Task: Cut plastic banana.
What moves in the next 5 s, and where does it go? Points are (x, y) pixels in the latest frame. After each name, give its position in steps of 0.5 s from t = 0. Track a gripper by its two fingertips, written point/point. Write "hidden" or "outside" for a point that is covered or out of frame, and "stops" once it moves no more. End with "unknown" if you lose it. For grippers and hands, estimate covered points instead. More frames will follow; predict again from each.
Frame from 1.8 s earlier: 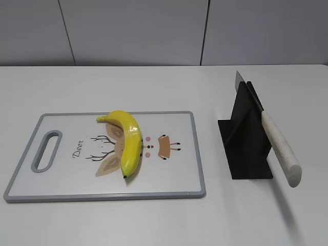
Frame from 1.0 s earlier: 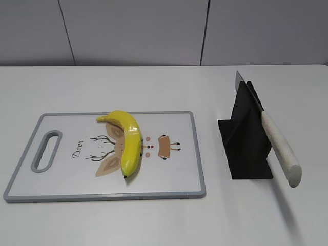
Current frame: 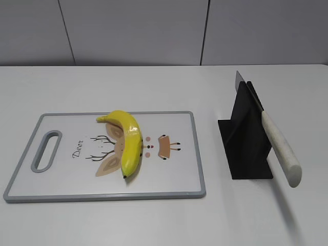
white-handled knife: (270, 129) (270, 129) (270, 129) (270, 128) (274, 121) (277, 115) (280, 80) (267, 36) (211, 29) (149, 61) (139, 78)
robot's left gripper: outside outside outside outside outside outside outside outside outside (53, 5)/(55, 41) (94, 59)/(89, 87)
robot's right gripper: outside outside (296, 138)/outside (266, 157)/(298, 153) (270, 164)/(281, 164) (275, 157)/(285, 157) (292, 125)/(303, 125) (299, 62)/(309, 58) (244, 41)/(248, 35) (205, 74)/(204, 67) (189, 86)/(188, 79)

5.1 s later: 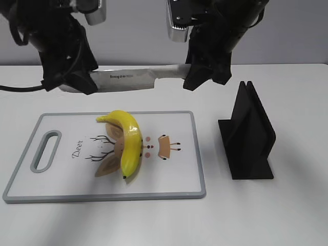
white-handled knife: (139, 79) (139, 84) (138, 81) (143, 98) (138, 128) (137, 121) (137, 83) (140, 80) (151, 82) (185, 78) (223, 82)
robot's left gripper: (95, 64)/(91, 91) (97, 79)/(95, 88) (94, 82)/(94, 82) (102, 102)/(102, 102) (102, 137)/(102, 137) (99, 125)/(99, 126) (88, 86)/(88, 86) (87, 78)/(87, 86) (88, 54)/(94, 85) outside/(29, 50) outside
robot's right gripper: (188, 86)/(187, 80) (187, 90)/(186, 84) (185, 90)/(185, 84) (188, 100)/(188, 95) (184, 135)/(183, 130) (183, 127)/(183, 121) (187, 84)/(186, 77) (190, 83)/(189, 77) (195, 85)/(194, 78) (212, 84)/(215, 79) (219, 91)/(226, 89)

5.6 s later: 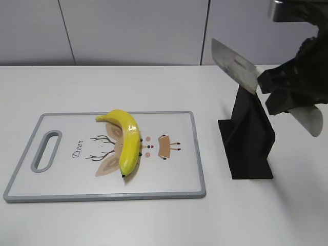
white-handled knife: (265, 87) (286, 103) (286, 107) (283, 105) (278, 118) (272, 130) (271, 132) stops
robot's right gripper: (272, 106)/(282, 105) (300, 129)/(311, 128) (294, 129)/(305, 129) (290, 125)/(301, 125) (282, 137)/(293, 138) (271, 139)/(289, 140) (262, 132)/(302, 128) (311, 129)/outside outside outside outside

